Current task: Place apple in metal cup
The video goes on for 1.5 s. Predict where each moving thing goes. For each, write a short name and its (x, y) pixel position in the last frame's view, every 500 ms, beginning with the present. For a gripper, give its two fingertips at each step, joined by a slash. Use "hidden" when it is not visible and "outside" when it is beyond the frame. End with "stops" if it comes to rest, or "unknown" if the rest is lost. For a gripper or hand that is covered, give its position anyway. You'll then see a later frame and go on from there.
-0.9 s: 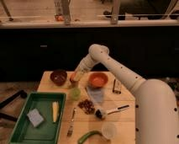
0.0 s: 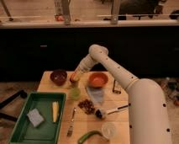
robot's right gripper: (74, 76)/(75, 75) (74, 76)/(74, 75) (74, 79)/(75, 72) (74, 82)/(76, 69)

